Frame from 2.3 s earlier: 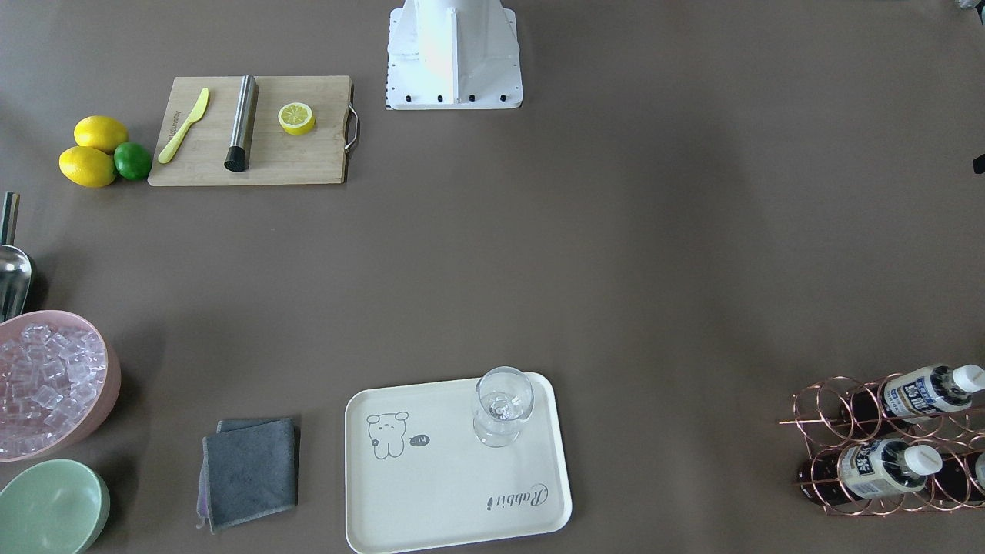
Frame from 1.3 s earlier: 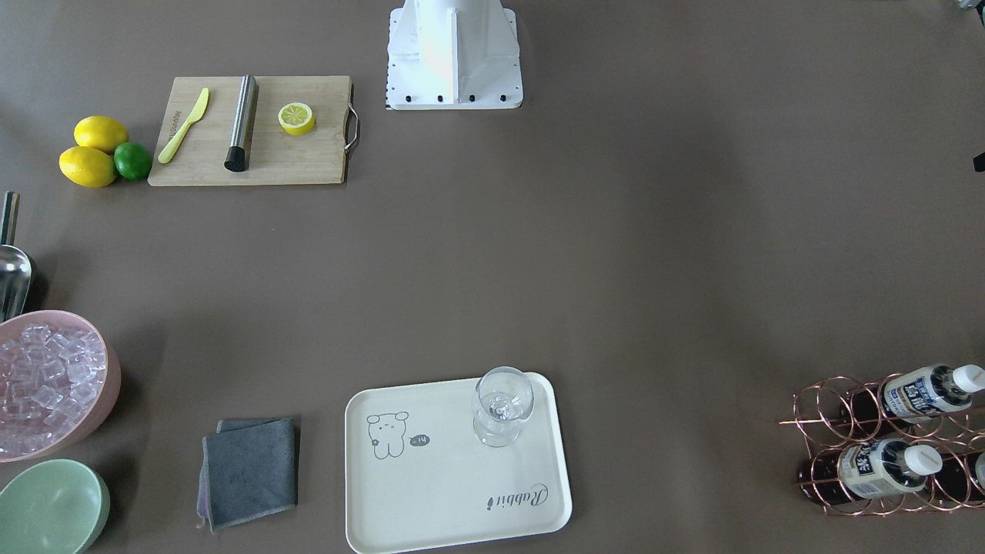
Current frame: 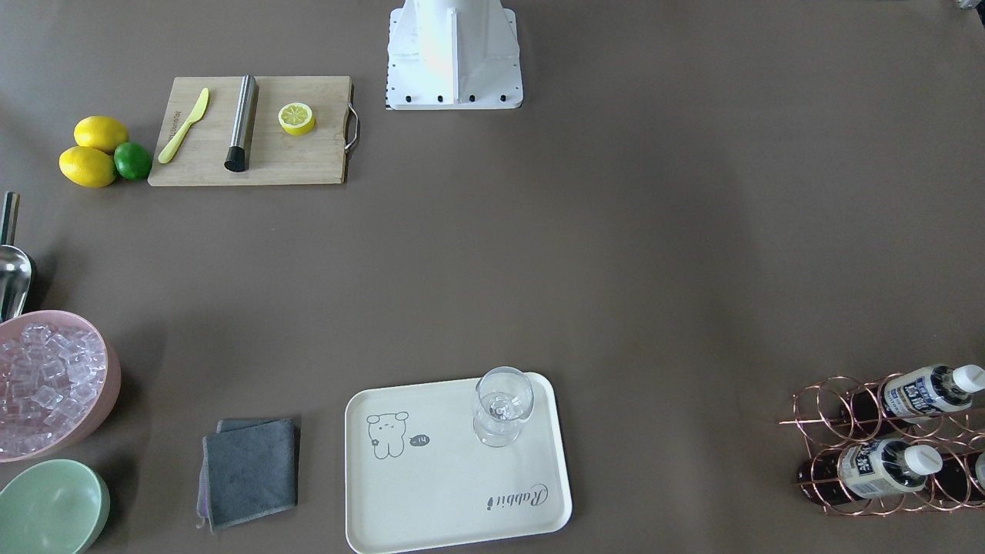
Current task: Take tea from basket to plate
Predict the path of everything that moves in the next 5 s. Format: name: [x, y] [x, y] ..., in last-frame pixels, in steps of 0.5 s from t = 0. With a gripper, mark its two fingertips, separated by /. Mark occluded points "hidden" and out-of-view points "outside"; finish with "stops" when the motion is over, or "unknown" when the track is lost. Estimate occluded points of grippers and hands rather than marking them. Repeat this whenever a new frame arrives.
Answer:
copper wire basket: [900, 443] [900, 443] [900, 443] [900, 443] [900, 443] [900, 443] [900, 443] [900, 443] [900, 443] [889, 406] [873, 355]
tea bottle with white cap: [867, 471] [867, 471] [867, 471] [867, 471] [867, 471] [867, 471] [867, 471] [867, 471] [867, 471] [855, 437] [839, 391]
tea bottle with white cap: [911, 397] [911, 397] [911, 397] [911, 397] [911, 397] [911, 397] [911, 397] [911, 397] [911, 397] [899, 361] [883, 311]
tea bottle with white cap: [974, 475] [974, 475] [974, 475] [974, 475] [974, 475] [974, 475] [974, 475] [974, 475] [974, 475] [969, 435] [961, 379]
robot's right gripper: outside outside outside outside [13, 288]/outside [22, 292]/outside [26, 292]/outside [59, 279]/outside [91, 263]/[26, 312] [111, 245]/[49, 301] [116, 242]/[56, 298]

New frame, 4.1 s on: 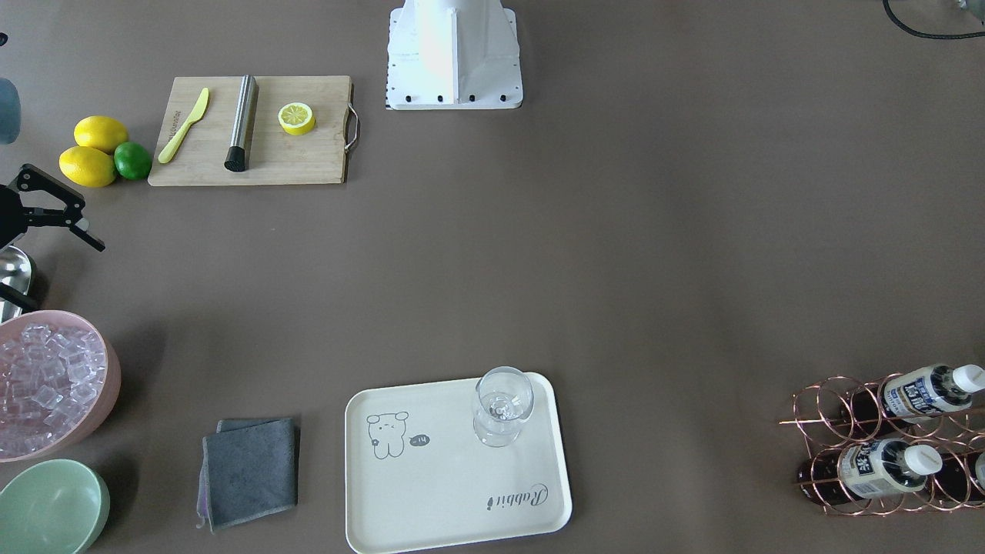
copper wire basket: [900, 443] [885, 392] [869, 342] [833, 273] [742, 186] [610, 146] [494, 110] [485, 104] [476, 97] [470, 108] [462, 136]
tea bottle with white cap: [867, 471] [851, 425] [835, 379] [797, 315] [700, 228] [566, 176] [448, 130] [436, 123] [423, 116] [417, 126] [409, 153]
tea bottle with white cap: [911, 397] [895, 347] [879, 298] [842, 230] [750, 144] [619, 110] [504, 81] [495, 74] [486, 68] [479, 79] [470, 108]
tea bottle with white cap: [974, 475] [967, 420] [959, 365] [931, 291] [839, 200] [691, 165] [560, 133] [551, 130] [541, 127] [534, 139] [525, 165]
robot's left gripper: outside outside outside outside [744, 6]/[755, 22] [591, 13]/[594, 28] outside/[532, 11] outside outside/[500, 1] [474, 43]/[473, 58] [470, 85]/[469, 100]
robot's right gripper: [98, 255]/[34, 309] [114, 243]/[53, 300] [116, 242]/[57, 298] [146, 228]/[92, 287] [162, 222]/[111, 281] [158, 225]/[105, 285] [159, 221]/[106, 282] [157, 219]/[105, 280] [165, 209]/[112, 269] [169, 216]/[115, 276] [180, 217]/[127, 276]

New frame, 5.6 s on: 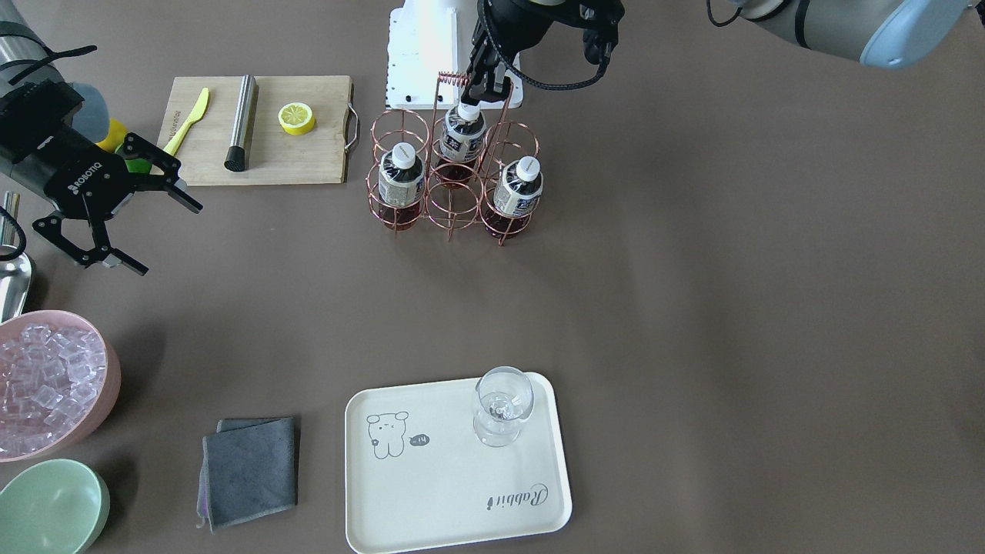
robot's right gripper: [196, 216]/[145, 273] [247, 191]/[203, 248] [313, 143]/[277, 200] [352, 116]/[324, 173] [385, 92]/[366, 149] [403, 100]/[384, 155] [418, 117]/[399, 168] [419, 125]/[401, 173] [415, 143]/[407, 165] [406, 144]/[400, 163] [389, 132]/[383, 153]

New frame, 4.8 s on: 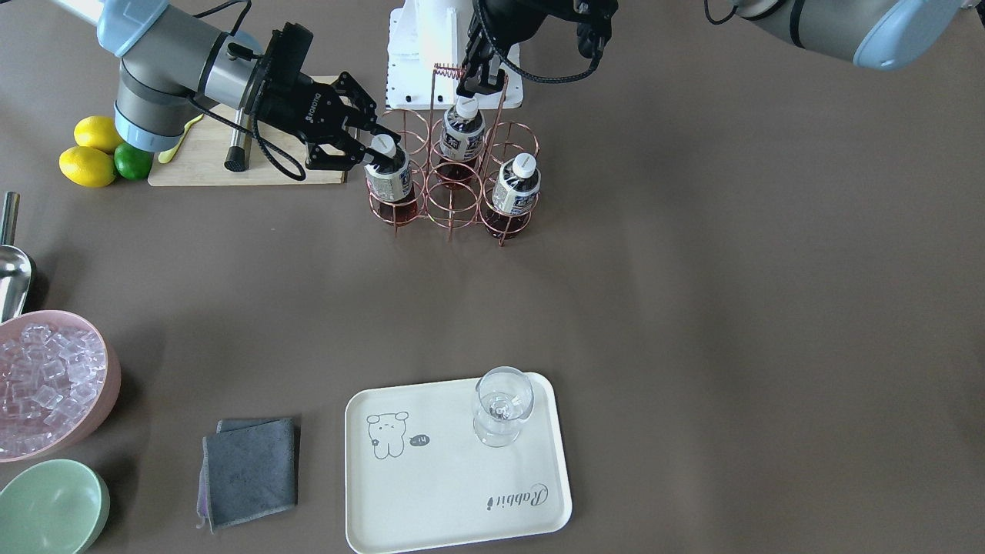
copper wire basket: [451, 168] [446, 172] [441, 176] [438, 178] [438, 177] [442, 173] [445, 167] [447, 161] [563, 186] [707, 218] [834, 251]
tea bottle with white cap: [391, 177] [381, 170] [371, 164] [365, 161] [361, 156] [352, 162] [322, 231] [291, 300] [312, 356] [347, 410] [378, 455]
tea bottle with white cap: [460, 138] [455, 145] [450, 151] [448, 153] [447, 153] [450, 148] [454, 143] [458, 138] [571, 161] [711, 190] [836, 220]
tea bottle with white cap: [512, 195] [507, 203] [502, 211] [502, 212] [503, 210] [507, 206] [509, 204] [512, 202] [632, 225] [782, 255] [913, 285]
robot's left gripper: [464, 84]/[463, 98] [469, 80]/[468, 94] [472, 77]/[471, 91] [472, 77]/[471, 92] [468, 77]/[467, 91] [466, 76]/[466, 90] [466, 75]/[465, 90] [498, 82]/[499, 97] [652, 71]/[656, 88] [836, 90]/[841, 108] [951, 139]/[953, 158]
robot's right gripper: [393, 138]/[387, 158] [386, 127]/[379, 148] [371, 118]/[363, 140] [361, 113]/[352, 136] [355, 104]/[345, 128] [336, 82]/[322, 107] [294, 135]/[273, 160] [273, 255]/[244, 277] [317, 376]/[288, 399] [349, 444]/[320, 466] [383, 441]/[356, 463]

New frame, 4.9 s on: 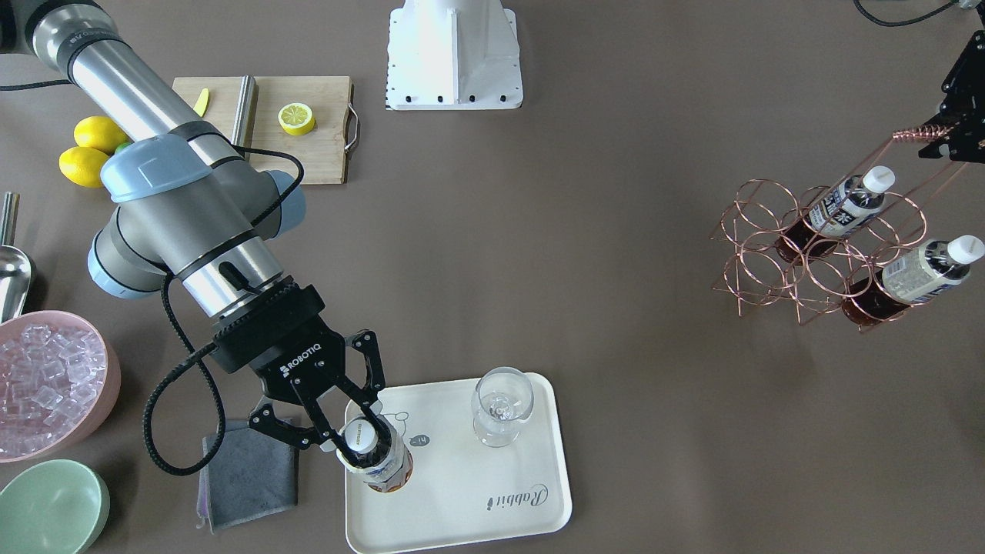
copper wire basket: [831, 246] [850, 281] [868, 315] [884, 348] [893, 378] [893, 382] [889, 377] stops
tea bottle with white cap: [377, 455] [387, 450] [397, 444] [403, 440] [401, 441] [400, 444] stops
tea bottle with white cap: [833, 215] [856, 251] [880, 287] [900, 320] [912, 347] [910, 351] [901, 346] stops
tea bottle with white cap: [911, 280] [928, 318] [945, 356] [960, 392] [971, 424] [970, 427] [963, 419] stops
robot's left gripper: [941, 130]/[943, 149] outside outside outside outside outside outside outside outside outside outside
robot's right gripper: [380, 443]/[353, 464] [392, 438]/[367, 458] [408, 427]/[385, 446] [414, 422]/[391, 440] [412, 423]/[389, 441] [416, 416]/[372, 447] [413, 401]/[346, 447] [374, 373]/[310, 419] [294, 353]/[237, 400] [142, 354]/[77, 401] outside

